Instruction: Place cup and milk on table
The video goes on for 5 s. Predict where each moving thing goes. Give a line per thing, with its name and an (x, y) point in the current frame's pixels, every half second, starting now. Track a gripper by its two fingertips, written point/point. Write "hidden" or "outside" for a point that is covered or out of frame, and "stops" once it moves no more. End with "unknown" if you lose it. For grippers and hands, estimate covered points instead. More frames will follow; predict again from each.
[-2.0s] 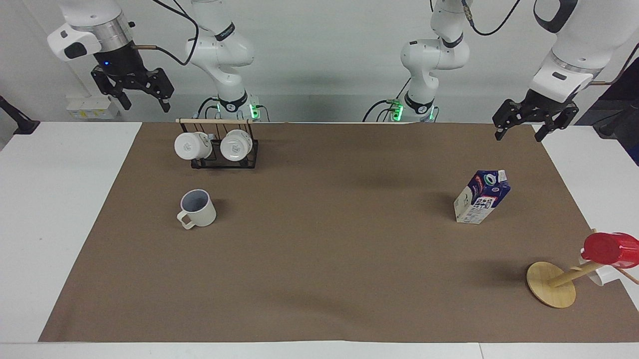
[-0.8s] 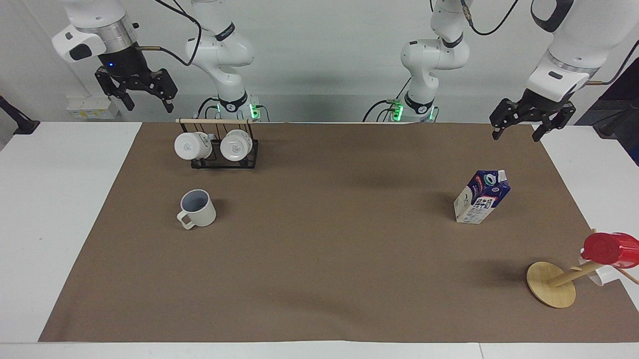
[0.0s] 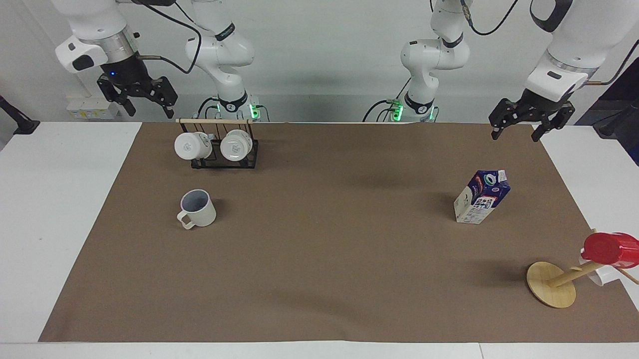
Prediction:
white mug with dark interior: (198, 208) (198, 208) (198, 208) (198, 208) (198, 208) (198, 209) (197, 211) (200, 214) (232, 202) (271, 198) (307, 198)
robot's right gripper: (133, 113)/(169, 116) (148, 153)/(182, 154) (162, 185)/(193, 185) (168, 192)/(198, 192) (186, 201)/(216, 200) (192, 207)/(220, 206) (204, 209)/(214, 208) (208, 210)/(209, 210) (242, 201)/(243, 201) (282, 196)/(283, 197) (320, 198)/(321, 199)

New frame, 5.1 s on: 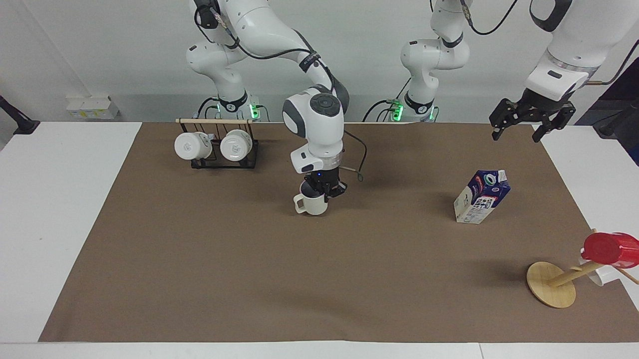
blue and white milk carton: (482, 196) (482, 196) (482, 196) (482, 196) (482, 196) (482, 196) (482, 196) (482, 197) (483, 197) (456, 194) (408, 188)
robot's left gripper: (498, 138)/(535, 139) (500, 138)/(537, 139) (500, 138)/(537, 139) (500, 142)/(538, 143) (492, 165)/(528, 166) (488, 176)/(522, 179) (480, 184)/(512, 187) (478, 186)/(507, 189) (483, 188)/(500, 189) (459, 183)/(477, 184) (400, 174)/(416, 174)
robot's right gripper: (323, 199)/(324, 200) (331, 203)/(332, 203) (325, 201)/(337, 205) (299, 178)/(328, 186) (244, 169)/(276, 175) (181, 152)/(215, 156) (154, 133)/(189, 137) (127, 111)/(163, 113) (139, 109)/(176, 110) stops

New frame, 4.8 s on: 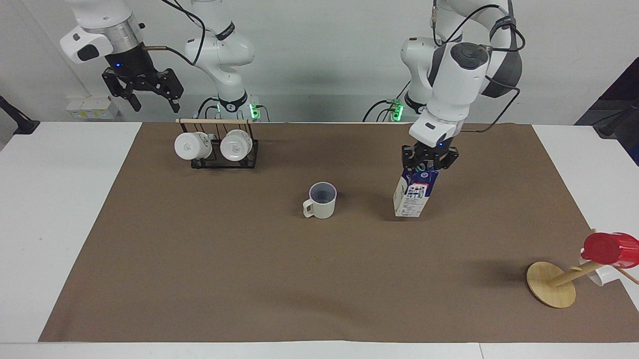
blue and white milk carton: (415, 189) (395, 186) (372, 190) (365, 192) stops
robot's left gripper: (414, 177)/(430, 177) (379, 174)/(395, 174) (362, 182)/(377, 181) (355, 181)/(379, 180) (354, 180)/(383, 179) (389, 160)/(421, 160) (447, 148)/(482, 150) (487, 128)/(526, 130) (495, 125)/(534, 128) stops

